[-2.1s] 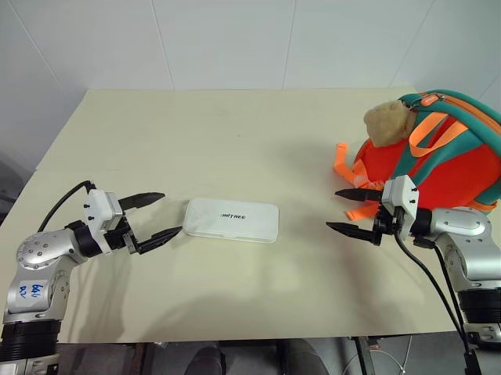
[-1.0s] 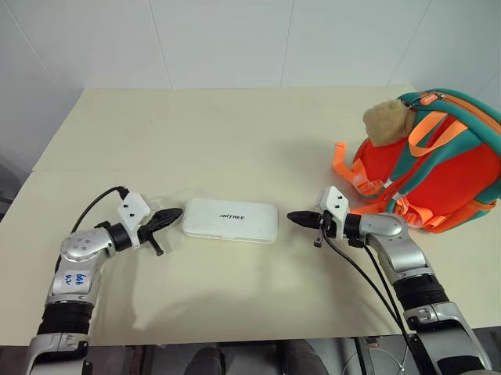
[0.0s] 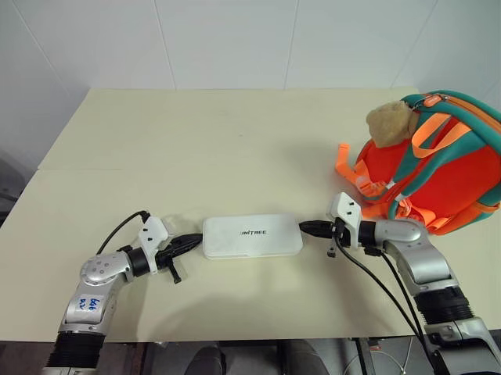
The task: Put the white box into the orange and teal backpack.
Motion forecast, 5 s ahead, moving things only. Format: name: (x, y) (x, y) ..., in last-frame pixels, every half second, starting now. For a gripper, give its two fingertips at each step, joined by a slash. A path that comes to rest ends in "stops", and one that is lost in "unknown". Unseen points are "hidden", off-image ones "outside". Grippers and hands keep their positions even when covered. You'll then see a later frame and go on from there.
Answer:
white box: (252, 236) (260, 240) (265, 241) (265, 241) (264, 242) (262, 249) (258, 253) (254, 253) stops
left gripper: (203, 234)/(204, 237) (189, 232)/(196, 243) (177, 227)/(191, 244) (199, 231)/(213, 239) (217, 232)/(230, 240) (229, 235)/(242, 241) (223, 247)/(235, 250) (206, 261)/(214, 263) (193, 273)/(198, 275) (203, 272)/(210, 274) (218, 261)/(227, 259)
right gripper: (299, 223)/(298, 227) (319, 221)/(314, 234) (333, 216)/(324, 237) (324, 228)/(313, 240) (312, 234)/(300, 247) (306, 234)/(294, 247) (303, 233)/(290, 247) (299, 234)/(286, 248) stops

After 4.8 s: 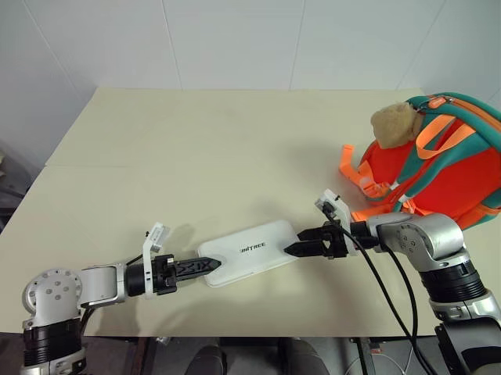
white box: (250, 252) (250, 250) (237, 230) (225, 209) (225, 213) (205, 204) (181, 197) (174, 182) (169, 130) (187, 161) (198, 157)
orange and teal backpack: (437, 162) (437, 162) (440, 163) (443, 164) (441, 159) (404, 156) (341, 175) (318, 196) stops
tan plush zipper charm: (390, 123) (390, 123) (395, 124) (399, 125) (396, 116) (348, 121) (293, 159) (280, 193) (279, 202) (276, 207) (275, 202)
left gripper: (213, 265)/(222, 263) (225, 255)/(236, 253) (214, 239)/(222, 238) (204, 223)/(209, 222) (204, 225)/(211, 224) (187, 218)/(192, 216) (165, 212)/(170, 209) (157, 203)/(162, 200) (145, 171)/(151, 163) (159, 191)/(168, 189) (170, 184)/(180, 186)
right gripper: (297, 235)/(283, 250) (296, 235)/(283, 250) (345, 215)/(329, 227) (394, 195)/(376, 205) (397, 168)/(386, 168) (345, 159)/(335, 155) (324, 196)/(311, 198) (330, 229)/(316, 236) (326, 229)/(312, 235) (323, 230)/(308, 236) (321, 228)/(306, 235)

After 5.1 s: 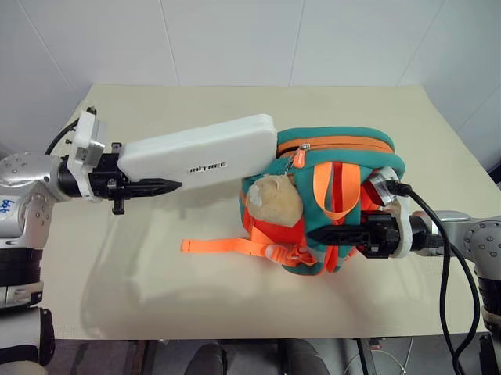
white box: (200, 155) (206, 166) (244, 167) (276, 168) (303, 172) hidden hidden hidden hidden hidden hidden
tan plush zipper charm: (275, 200) (273, 202) (273, 202) (274, 198) (268, 197) (271, 196) (265, 196) (266, 197) (268, 197) (264, 194) (218, 158)
left gripper: (171, 181)/(182, 184) (175, 183)/(185, 189) (209, 177)/(220, 186) (242, 175)/(251, 186) (264, 173)/(261, 187) (282, 173)/(276, 191) (264, 149)/(252, 185) (238, 155)/(228, 200) (255, 175)/(243, 221) (260, 173)/(260, 201) (207, 138)/(209, 159)
right gripper: (321, 228)/(306, 234) (319, 229)/(305, 236) (317, 229)/(302, 236) (316, 227)/(301, 234) (312, 230)/(297, 237) (312, 230)/(297, 237) (309, 229)/(294, 236) (308, 228)/(293, 235) (307, 227)/(292, 234) stops

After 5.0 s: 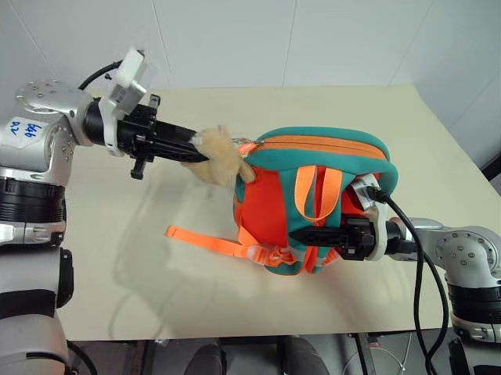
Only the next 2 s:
tan plush zipper charm: (218, 158) (209, 188) (220, 222) stops
left gripper: (207, 138)/(209, 159) (202, 173)/(204, 189) (216, 208)/(216, 227) (206, 205)/(203, 243) (208, 227)/(208, 267)
right gripper: (304, 227)/(289, 234) (305, 230)/(291, 237) (312, 226)/(296, 237) (344, 205)/(326, 233) (369, 198)/(360, 229)

